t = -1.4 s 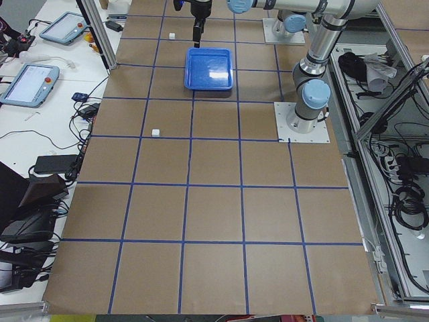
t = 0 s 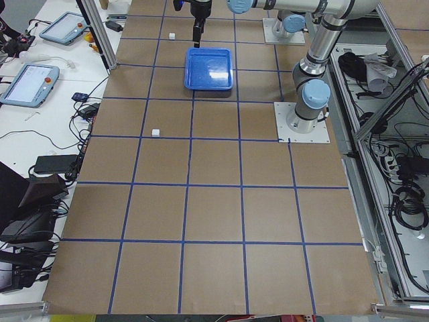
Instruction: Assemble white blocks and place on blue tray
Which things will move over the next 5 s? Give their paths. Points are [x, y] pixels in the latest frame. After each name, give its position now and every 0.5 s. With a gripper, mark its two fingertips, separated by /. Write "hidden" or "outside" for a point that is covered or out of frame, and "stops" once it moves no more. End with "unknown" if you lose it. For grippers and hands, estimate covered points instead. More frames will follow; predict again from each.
small white block: [156, 133] [156, 133] [156, 133] [156, 133] [156, 133] [156, 133] [156, 133] [156, 129] [158, 121] [159, 113] [171, 99]
robot's left gripper: [197, 49]/[201, 35] [197, 51]/[201, 38] [188, 69]/[191, 54] [170, 95]/[173, 80] [157, 121]/[159, 106] [150, 134]/[152, 120] [156, 138]/[158, 124] [159, 137]/[160, 126] [158, 134]/[159, 129] [158, 125]/[159, 120] [171, 100]/[172, 95]
robot's right gripper: outside outside outside outside outside [193, 0]/outside [187, 5]/outside [182, 10]/[176, 4] [179, 13]/[172, 8] [180, 15]/[171, 10] [181, 18]/[171, 14]

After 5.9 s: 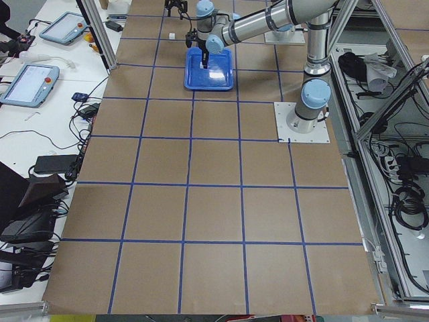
small white block: [205, 66] [208, 68] [211, 71] [211, 72] [211, 73] [209, 73] stops
robot's left gripper: [205, 69]/[205, 65] [210, 72]/[210, 68] [211, 74]/[211, 69] [211, 75]/[211, 71] [211, 77]/[212, 70] [209, 76]/[210, 64] [205, 78]/[205, 65] [205, 77]/[205, 73] [207, 79]/[207, 79] stops
robot's right gripper: [181, 22]/[170, 19] [182, 26]/[170, 23] [181, 29]/[169, 27] [181, 31]/[168, 29] [178, 33]/[166, 32] [178, 36]/[166, 34] [178, 38]/[166, 37] [177, 40]/[167, 39] [177, 40]/[169, 39] [177, 39]/[171, 38] [179, 31]/[173, 31]

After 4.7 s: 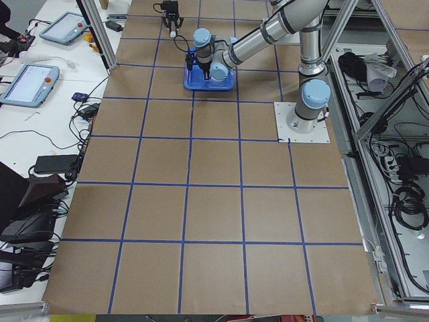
small white block: [173, 34] [182, 35] [191, 35] hidden hidden hidden hidden hidden hidden hidden hidden
robot's right gripper: [177, 36]/[172, 36] [182, 31]/[177, 31] [195, 38]/[189, 38] [202, 51]/[196, 51] [208, 60]/[202, 59] [209, 65]/[203, 64] [210, 67]/[204, 67] [211, 69]/[205, 68] stops

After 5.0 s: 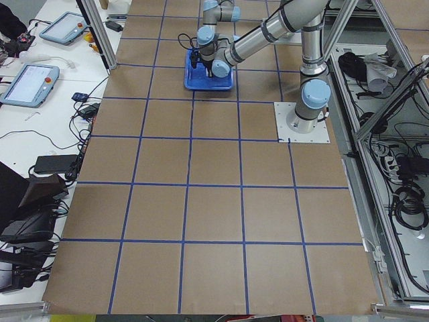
robot's left gripper: [212, 77]/[212, 77] [212, 77]/[212, 77] [212, 77]/[212, 77] [211, 77]/[211, 77] [211, 77]/[211, 77] [211, 77]/[211, 77] [207, 75]/[207, 75] [200, 73]/[200, 72] [201, 66]/[201, 64] [206, 66]/[205, 53] [204, 59]/[205, 46]
robot's right gripper: [212, 71]/[207, 71] [214, 71]/[207, 71] [215, 70]/[205, 69] [214, 65]/[200, 64] [204, 48]/[191, 45] [191, 30]/[183, 25] [195, 13]/[194, 7] outside outside outside outside

